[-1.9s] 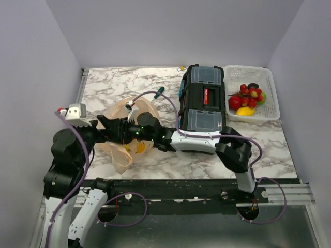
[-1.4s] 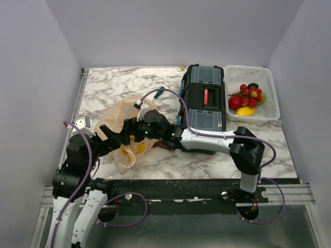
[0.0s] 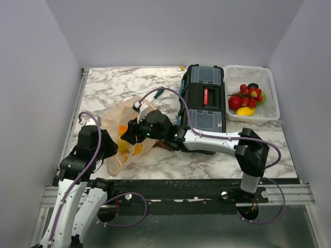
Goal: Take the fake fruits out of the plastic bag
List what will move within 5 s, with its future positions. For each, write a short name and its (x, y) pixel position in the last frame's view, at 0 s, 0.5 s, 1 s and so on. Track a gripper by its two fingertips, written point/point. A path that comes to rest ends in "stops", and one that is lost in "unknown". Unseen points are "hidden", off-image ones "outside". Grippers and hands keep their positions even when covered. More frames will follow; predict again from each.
round yellow lemon: (123, 144) (123, 144) (123, 144) (123, 144) (122, 143) (122, 137) (126, 129) (147, 101) (208, 73) hidden hidden
robot's left gripper: (114, 147)/(117, 145) (110, 150)/(114, 149) stops
robot's right gripper: (121, 137)/(127, 133) (118, 143)/(125, 138) (114, 146)/(125, 137) (116, 148)/(125, 140) (118, 147)/(126, 141) (122, 142)/(130, 136) (123, 136)/(130, 130) (142, 107)/(153, 101) (219, 75)/(231, 78) (241, 80)/(250, 85) (234, 84)/(242, 88)

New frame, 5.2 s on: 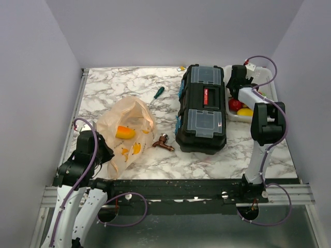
orange-yellow mango: (125, 132) (125, 132) (125, 132) (125, 132) (125, 132) (124, 133) hidden hidden (123, 137) (123, 139) (125, 131)
robot's left gripper: (112, 150)/(112, 150) (112, 150)/(112, 150) (112, 150)/(112, 150) (111, 150)/(111, 150) (112, 150)/(112, 150) (112, 150)/(112, 150) (112, 150)/(112, 150) (112, 150)/(112, 150) (112, 146)/(112, 146) (109, 144)/(109, 144) (108, 142)/(108, 142)
robot's right gripper: (233, 85)/(242, 89) (233, 76)/(247, 81) (191, 77)/(208, 77) (131, 127)/(141, 112) (124, 144)/(130, 132) (117, 139)/(125, 125) (117, 143)/(124, 128) (119, 140)/(123, 131) (122, 141)/(127, 132) (125, 146)/(129, 137) (125, 142)/(129, 132)

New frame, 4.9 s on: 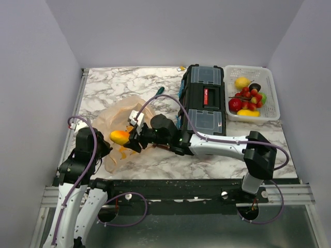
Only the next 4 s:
translucent plastic bag: (126, 131) (127, 127) (130, 124) stops
orange-yellow mango: (121, 137) (144, 106) (192, 70) hidden (232, 86) stops
robot's left gripper: (108, 143)/(108, 143) (110, 136)/(110, 136) (106, 132)/(114, 128) (99, 129)/(116, 122) (98, 126)/(116, 122) (102, 126)/(120, 123) (103, 122)/(121, 120) (98, 111)/(116, 110) (79, 108)/(99, 108)
robot's right gripper: (124, 145)/(128, 135) (140, 116)/(148, 108) (204, 72)/(214, 73) (232, 78)/(240, 82) (229, 80)/(237, 84) (228, 81)/(242, 87) (226, 88)/(241, 95) (243, 104)/(260, 106) (268, 106)/(287, 113)

